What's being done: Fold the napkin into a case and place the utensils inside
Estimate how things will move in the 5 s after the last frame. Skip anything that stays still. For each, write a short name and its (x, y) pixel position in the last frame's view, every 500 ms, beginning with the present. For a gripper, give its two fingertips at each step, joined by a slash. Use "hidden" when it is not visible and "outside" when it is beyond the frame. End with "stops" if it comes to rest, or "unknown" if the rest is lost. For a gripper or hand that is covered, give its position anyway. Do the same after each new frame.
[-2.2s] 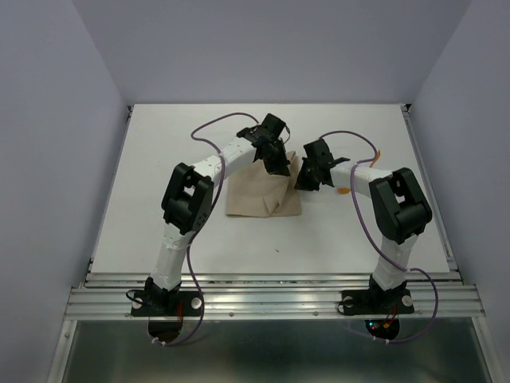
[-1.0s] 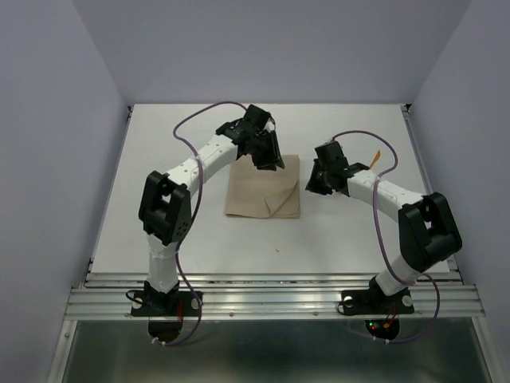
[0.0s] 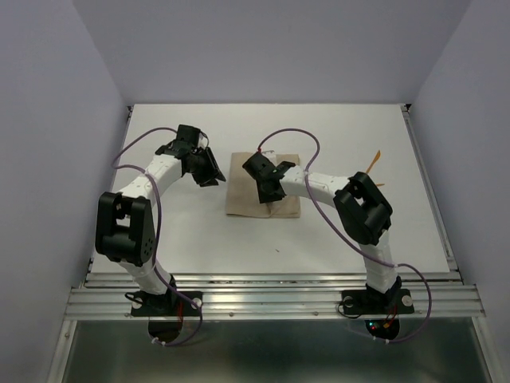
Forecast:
beige cloth napkin: (264, 185) (264, 185) (264, 185) (264, 185) (264, 186) (265, 186) (266, 190) (269, 203) stops
robot's left gripper: (219, 183)/(225, 180) (221, 189)/(227, 186) (222, 190)/(228, 187) (240, 199)/(243, 198) (240, 210)/(240, 210) (235, 199)/(235, 199) (238, 211)/(238, 211) (232, 219)/(232, 219) (228, 199)/(228, 199) stops
robot's right gripper: (268, 199)/(272, 198) (278, 200)/(278, 200) (295, 209)/(298, 209) (296, 204)/(298, 204) (302, 205)/(302, 205) (296, 193)/(297, 193) (293, 208)/(293, 208) (309, 215)/(314, 217) (307, 229)/(312, 231) (305, 229)/(308, 230) (306, 230)/(307, 231)

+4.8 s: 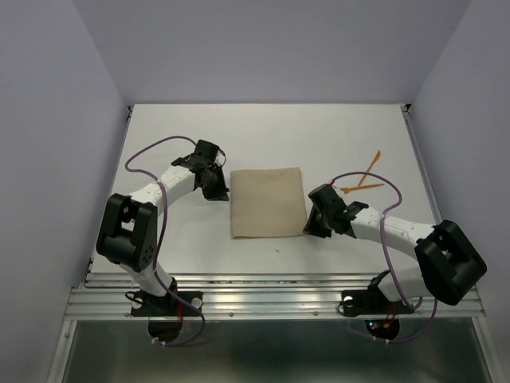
robot's left gripper: (228, 199)/(228, 199) (228, 199)/(228, 199) (229, 199)/(229, 199) (219, 195)/(219, 195) (215, 194)/(215, 194) (215, 193)/(215, 193) (214, 193)/(214, 193) (214, 193)/(214, 193) (215, 198)/(215, 198) (225, 183)/(229, 182) (235, 178)/(241, 176)
robot's right gripper: (305, 230)/(308, 231) (306, 230)/(306, 230) (299, 215)/(299, 215) (269, 185)/(269, 185) (254, 183)/(254, 183) (248, 178)/(248, 178) (245, 179)/(245, 179) (243, 178)/(243, 178) (243, 176)/(248, 177) (280, 169)/(286, 170) (286, 178)/(291, 179)

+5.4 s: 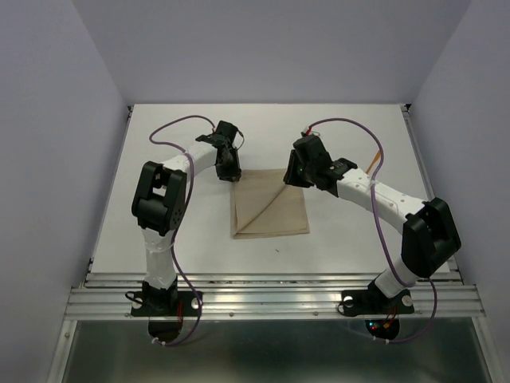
robot's left gripper: (233, 180)/(239, 179) (236, 180)/(237, 180) (237, 179)/(237, 179) (238, 176)/(238, 176) (238, 174)/(238, 174) (238, 175)/(238, 175) (238, 177)/(238, 177) (234, 176)/(237, 176) (231, 163)/(235, 162) (249, 211)/(249, 211) (243, 222)/(243, 222)

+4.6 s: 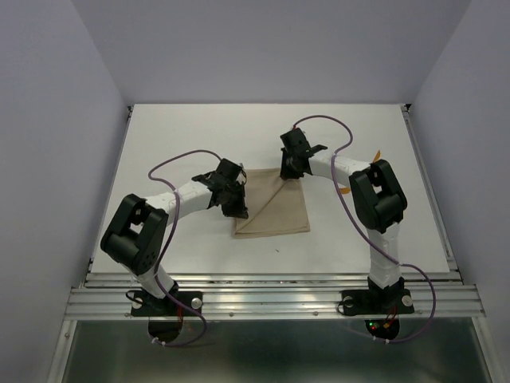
robot's left gripper: (247, 216)/(247, 216) (241, 221)/(241, 221) (238, 229)/(238, 229) (235, 227)/(235, 227) (234, 228)/(234, 228) (234, 228)/(234, 228) (234, 228)/(234, 228) (234, 220)/(234, 220) (237, 227)/(237, 227) (236, 234)/(236, 234) (224, 212)/(235, 209)
robot's right gripper: (283, 176)/(285, 176) (284, 175)/(286, 176) (283, 176)/(285, 176) (263, 193)/(265, 193) (255, 208)/(257, 207) (271, 190)/(272, 190) (290, 169)/(292, 169) (289, 164)/(291, 164) (290, 163)/(292, 163) (292, 173)/(294, 173) (296, 181)/(298, 181)

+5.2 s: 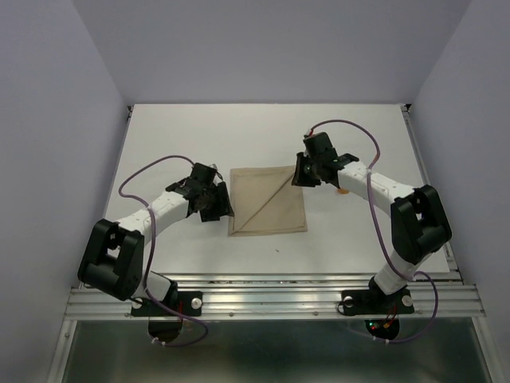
robot's left gripper: (220, 218)/(233, 214) (234, 227)/(240, 225) (220, 192)/(232, 187) (224, 188)/(235, 185) (227, 187)/(237, 184) (231, 188)/(241, 186) (235, 186)/(238, 186) (238, 187)/(238, 187) (237, 193)/(237, 193) stops
robot's right gripper: (294, 182)/(296, 183) (286, 182)/(288, 182) (283, 183)/(285, 183) (280, 184)/(283, 185) (279, 186)/(281, 186) (277, 186)/(280, 186) (277, 187)/(279, 187) (264, 197)/(270, 197) (239, 233)/(248, 229) (242, 232)/(251, 228) (244, 231)/(248, 230)

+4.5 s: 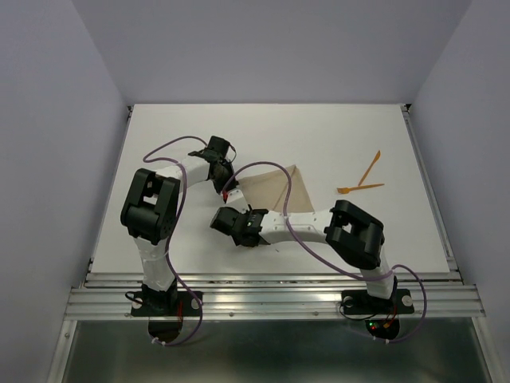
beige cloth napkin: (275, 205) (276, 205) (276, 205) (276, 204) (276, 204) (250, 199) (179, 183) (160, 185) (202, 203) (189, 196) (131, 192)
robot's left gripper: (238, 194)/(238, 194) (238, 194)/(238, 194) (239, 194)/(239, 194) (239, 194)/(239, 194) (239, 194)/(239, 194) (221, 181)/(221, 181) (160, 151)/(160, 151) (164, 145)/(164, 145) (228, 178)/(228, 178) (199, 157)/(199, 157) (114, 148)/(114, 148)
robot's right gripper: (242, 232)/(251, 228) (244, 231)/(248, 230) (247, 229)/(252, 227) (249, 228)/(253, 226) (251, 227)/(251, 227) (229, 220)/(229, 220) (169, 203)/(169, 203) (165, 202)/(165, 202) (228, 224)/(228, 224) (205, 206)/(205, 206) (140, 205)/(140, 205)

